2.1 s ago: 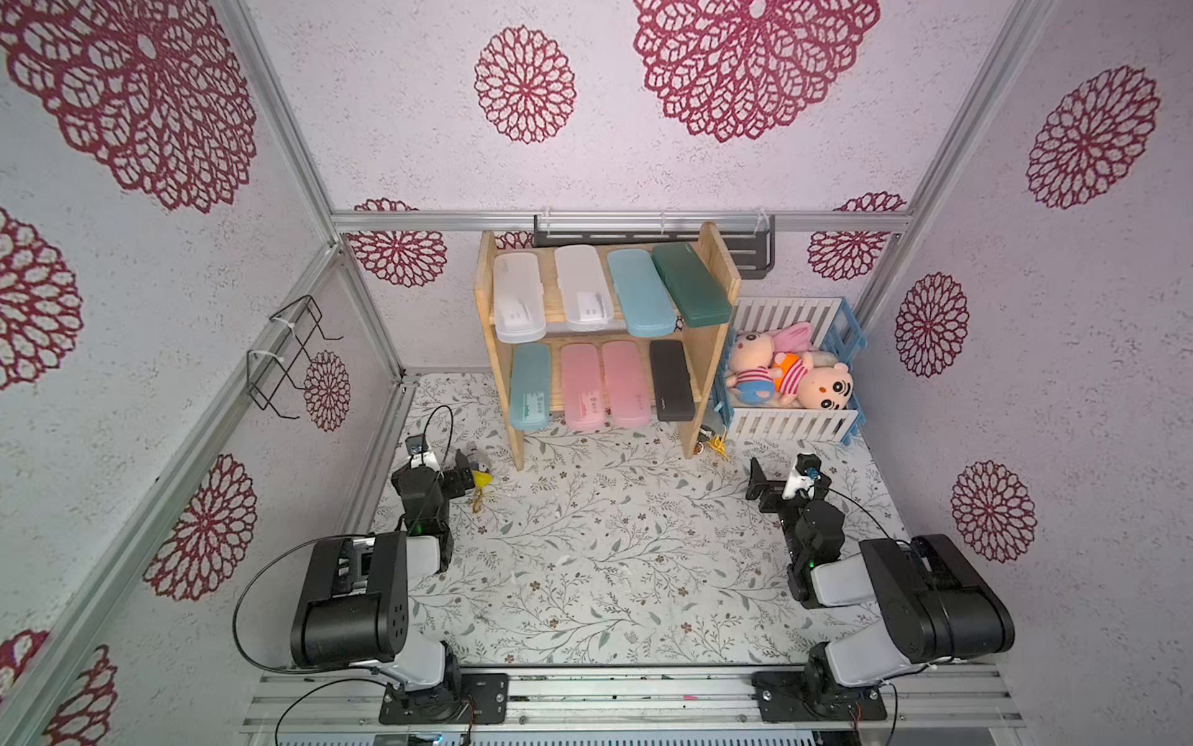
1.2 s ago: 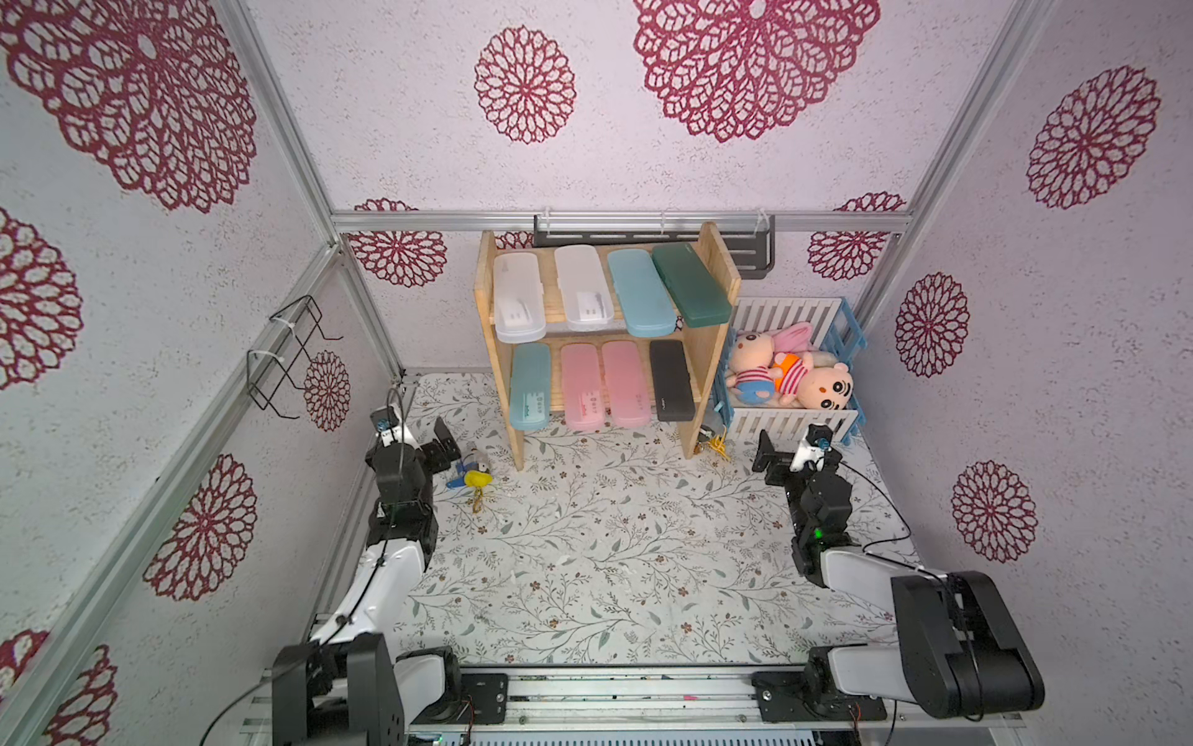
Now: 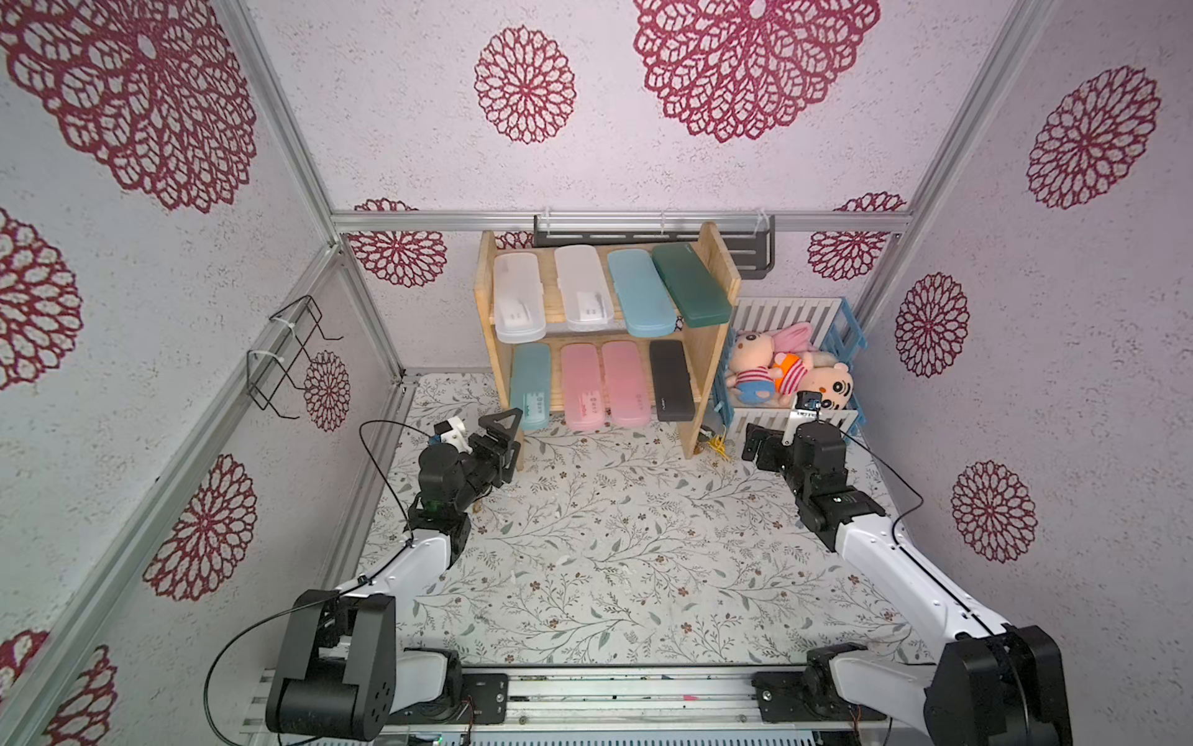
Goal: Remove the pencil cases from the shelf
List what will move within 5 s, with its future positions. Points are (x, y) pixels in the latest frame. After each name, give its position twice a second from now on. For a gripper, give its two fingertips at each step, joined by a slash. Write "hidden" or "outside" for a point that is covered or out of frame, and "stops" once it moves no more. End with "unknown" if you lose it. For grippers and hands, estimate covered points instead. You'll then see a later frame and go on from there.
light blue pencil case: (531, 386) (531, 386) (531, 388) (525, 401) (504, 427) (483, 454) stops
robot's left gripper: (517, 444)/(519, 411) (523, 429)/(524, 405) (530, 416)/(529, 407) (523, 427)/(524, 426) (482, 482)/(483, 481) (466, 498)/(467, 498) (474, 499)/(475, 500) stops
robot's right gripper: (748, 427)/(798, 434) (744, 420)/(793, 427) (744, 416)/(793, 423) (751, 410)/(801, 417) (682, 462)/(725, 463) (587, 458)/(623, 456) (489, 446)/(529, 449) (462, 454)/(504, 458) (463, 458)/(504, 463) stops

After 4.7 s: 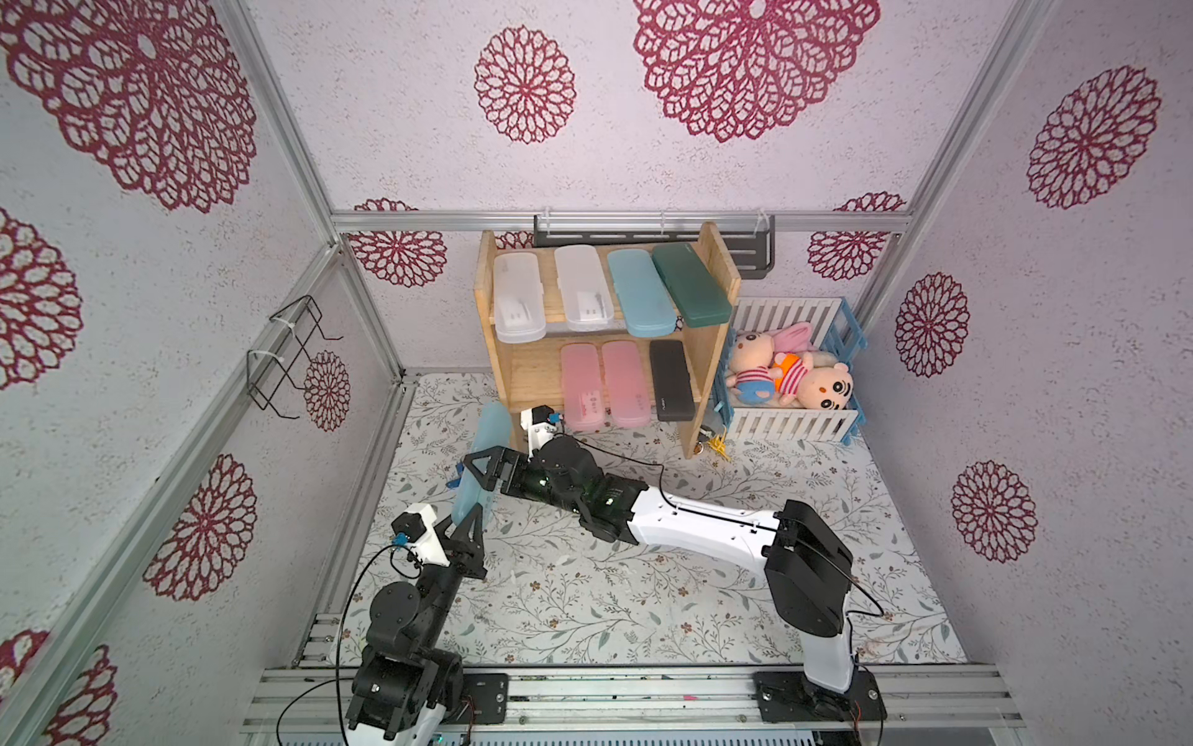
light blue pencil case: (483, 463) (487, 461) (525, 470) (615, 468) (679, 491) (729, 509) (744, 515) stops
robot's left gripper: (475, 506)/(476, 506) (472, 505)/(480, 506) (446, 499)/(484, 500) (415, 507)/(464, 495) (423, 508)/(469, 492) (439, 503)/(482, 488) (448, 496)/(490, 482) (451, 491)/(489, 475) (474, 477)/(503, 458) (528, 453)/(554, 436) (523, 454)/(552, 435)
robot's right gripper: (468, 457)/(499, 466) (470, 461)/(502, 467) (498, 470)/(534, 469) (595, 476)/(631, 466) (677, 493)/(714, 486) (715, 510)/(753, 508) (727, 516)/(764, 513) (722, 518)/(760, 515) (717, 486)/(762, 484) (710, 437)/(738, 446) (706, 412)/(726, 425)

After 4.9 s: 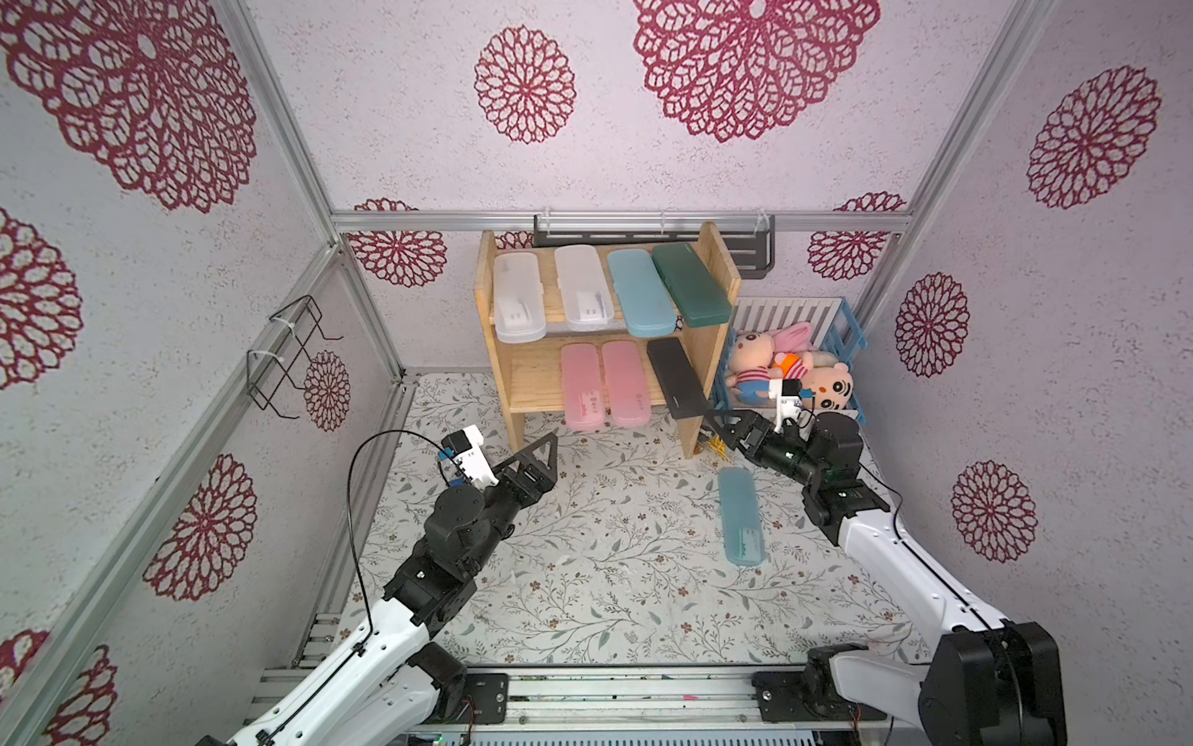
pink pencil case: (582, 386) (582, 386) (582, 386) (582, 386) (579, 388) (564, 407) (548, 424) (536, 433) (528, 435) (553, 464) (636, 521)
robot's left gripper: (524, 454)/(553, 436) (556, 452)/(579, 427) (566, 430)/(578, 406) (580, 417)/(585, 404) (579, 412)/(579, 411) (566, 458)/(566, 458) (539, 477)/(540, 477) (529, 480)/(530, 480) (528, 483)/(529, 483) (505, 486)/(545, 491) (490, 492)/(535, 493)
robot's right gripper: (707, 414)/(724, 427) (707, 411)/(741, 419) (708, 426)/(749, 433) (711, 426)/(753, 432) (709, 426)/(750, 431) (641, 452)/(678, 449) (559, 449)/(597, 446) (519, 443)/(558, 439) (506, 435)/(543, 431) (515, 451)/(548, 447) (617, 542)/(651, 536)

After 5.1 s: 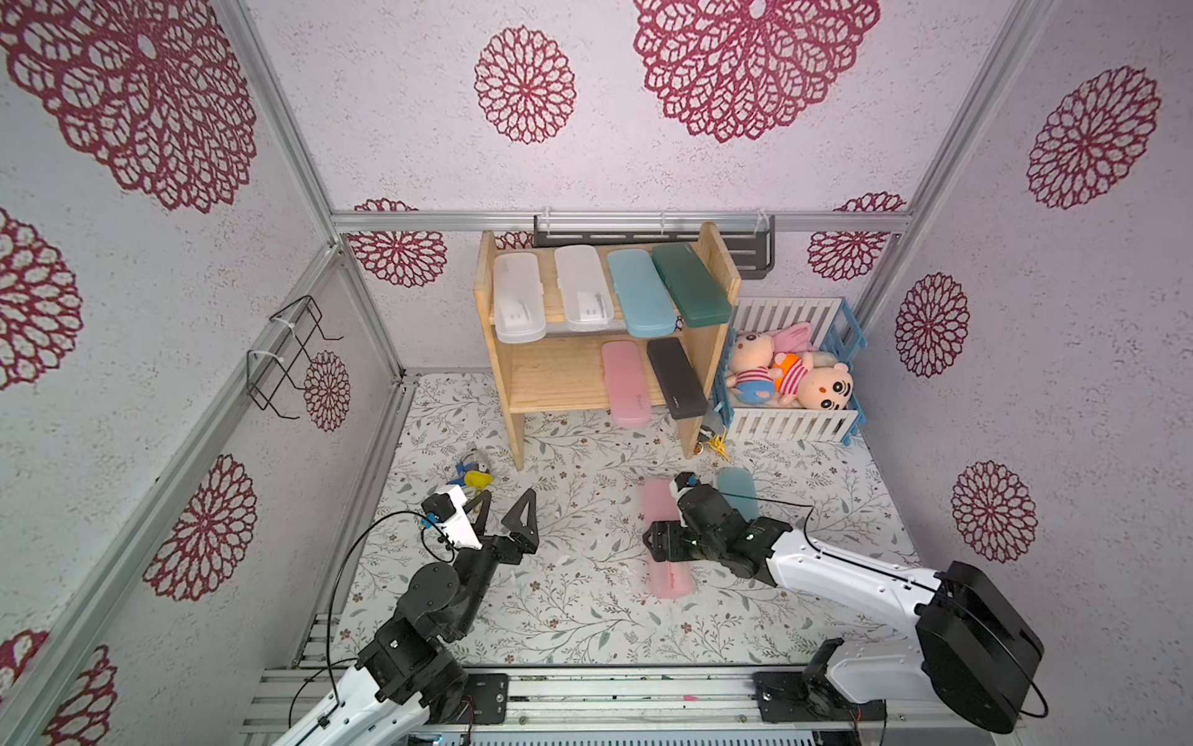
pink pencil case: (665, 537) (685, 524) (699, 516) (705, 517) stops
pink pencil case: (626, 382) (626, 382) (626, 382) (626, 382) (626, 382) (626, 382) (626, 382) (615, 393) (582, 427) (550, 464) (541, 464)
robot's left gripper: (491, 493)/(535, 492) (507, 489)/(551, 487) (512, 470)/(556, 466) (526, 460)/(571, 455) (546, 462)/(583, 448) (602, 436)/(615, 411) (626, 420)/(632, 402) (629, 416)/(629, 416) (593, 463)/(593, 463) (555, 510)/(556, 510) (546, 513)/(547, 512)
robot's right gripper: (643, 540)/(679, 538) (669, 518)/(705, 518) (678, 509)/(714, 508) (687, 519)/(725, 518) (684, 504)/(728, 502) (691, 461)/(735, 459) (701, 467)/(746, 467) (706, 469)/(752, 469) (666, 461)/(706, 457) (597, 468)/(634, 464) (563, 471)/(601, 467)

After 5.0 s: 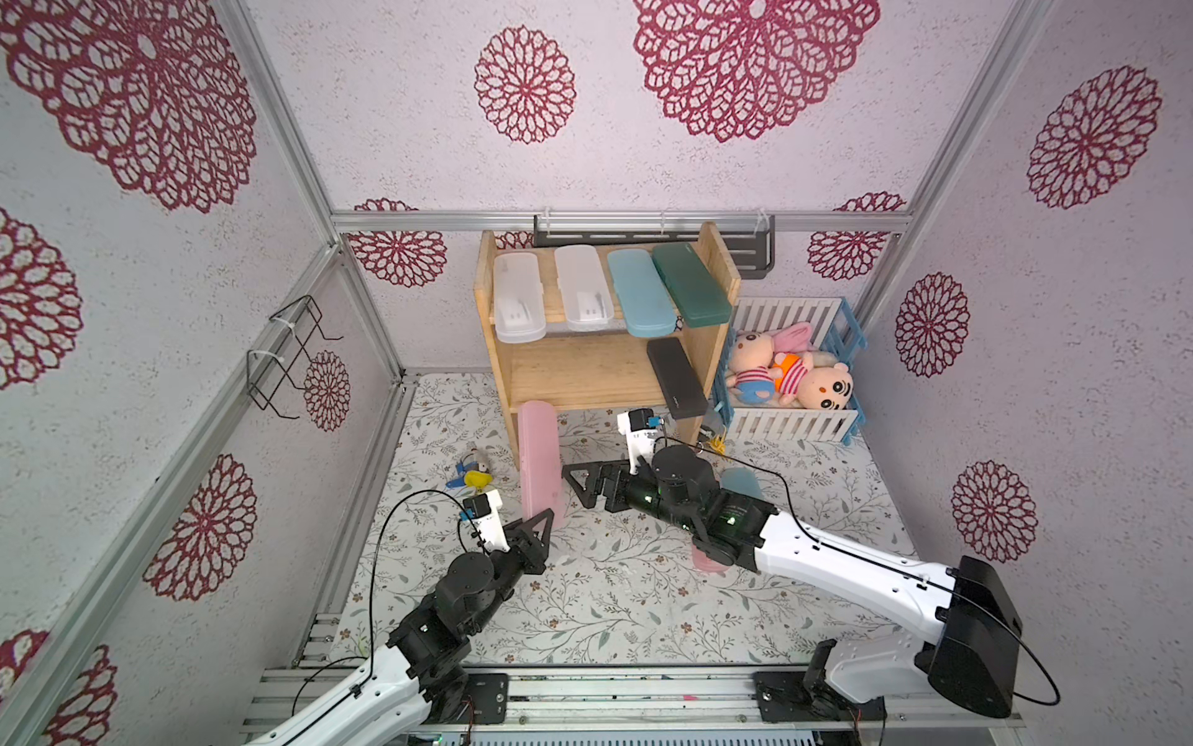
pink pencil case: (541, 464) (542, 464) (539, 467) (549, 475) (609, 499) (654, 513) (668, 518) (679, 524) stops
robot's left gripper: (546, 513)/(547, 512) (548, 514)/(548, 514) (547, 515)/(548, 515) (533, 517)/(558, 515) (517, 518)/(554, 513) (515, 521)/(554, 513) (513, 521)/(551, 514) (511, 522)/(550, 513) (514, 521)/(553, 512) (576, 471)/(611, 456) (652, 424)/(674, 403)
robot's right gripper: (563, 471)/(601, 467) (531, 473)/(570, 468) (517, 473)/(556, 467) (522, 477)/(555, 472) (588, 502)/(623, 497) (642, 511)/(678, 511) (647, 521)/(683, 520) (663, 527)/(699, 526) (660, 521)/(704, 517) (680, 461)/(724, 463) (727, 443)/(766, 454)

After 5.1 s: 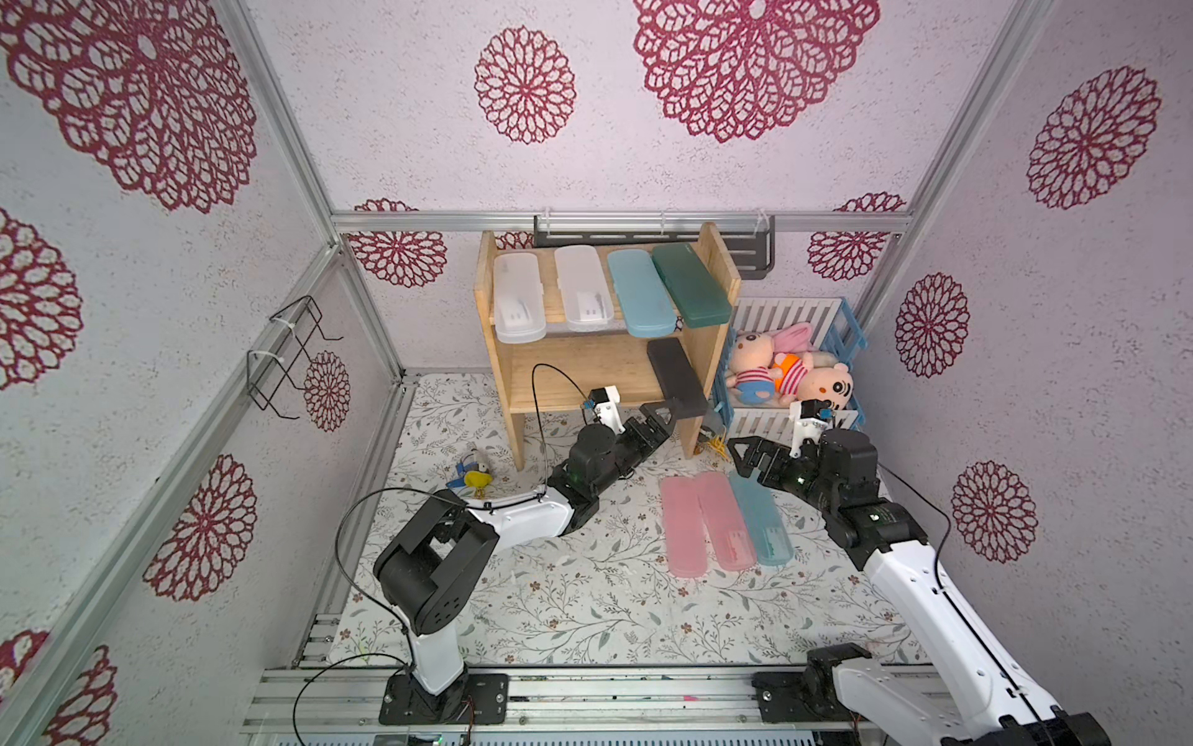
black pencil case: (677, 377) (677, 377) (677, 377) (665, 384) (616, 428) (600, 471) (597, 478) (610, 494) (635, 517) (642, 522) (652, 520)
robot's left gripper: (657, 421)/(677, 399) (672, 413)/(685, 393) (676, 409)/(682, 398) (667, 415)/(668, 413) (612, 471)/(614, 470) (596, 514)/(599, 514) (589, 519)/(592, 519) (564, 520)/(597, 518) (517, 525)/(558, 509) stops
robot's right gripper: (729, 442)/(767, 454) (732, 441)/(769, 454) (734, 436)/(772, 448) (736, 434)/(775, 446) (663, 454)/(700, 455) (586, 459)/(627, 456) (575, 467)/(614, 463) (576, 473)/(605, 470) (624, 524)/(656, 523) (622, 514)/(654, 514) (634, 513)/(666, 513)

